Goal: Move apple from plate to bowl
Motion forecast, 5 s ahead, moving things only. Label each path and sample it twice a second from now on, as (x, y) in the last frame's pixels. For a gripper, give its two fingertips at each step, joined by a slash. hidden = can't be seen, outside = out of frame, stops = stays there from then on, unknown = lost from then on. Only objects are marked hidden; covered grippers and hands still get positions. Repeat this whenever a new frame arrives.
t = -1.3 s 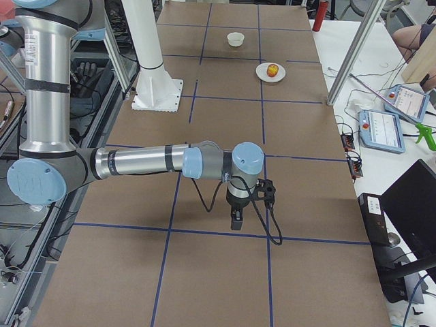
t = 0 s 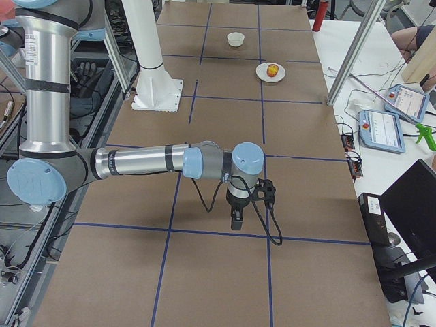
red and yellow apple: (272, 70) (272, 70) (272, 70) (272, 70) (272, 70) (272, 70) (275, 64) (262, 51) (245, 38) (234, 31) (235, 34)
right gripper: outside outside (266, 52)/(263, 46) (274, 64)/(270, 57) (274, 69)/(270, 63) (274, 74)/(270, 68) (277, 67)/(273, 62) (262, 55)/(260, 50) (244, 42)/(243, 37) (232, 34)/(233, 30) (233, 37)/(233, 32)

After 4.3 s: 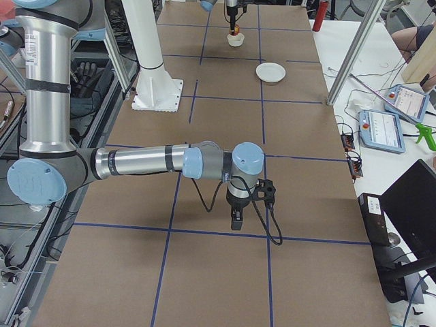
red and yellow apple: (234, 30) (235, 33) (235, 36) stops

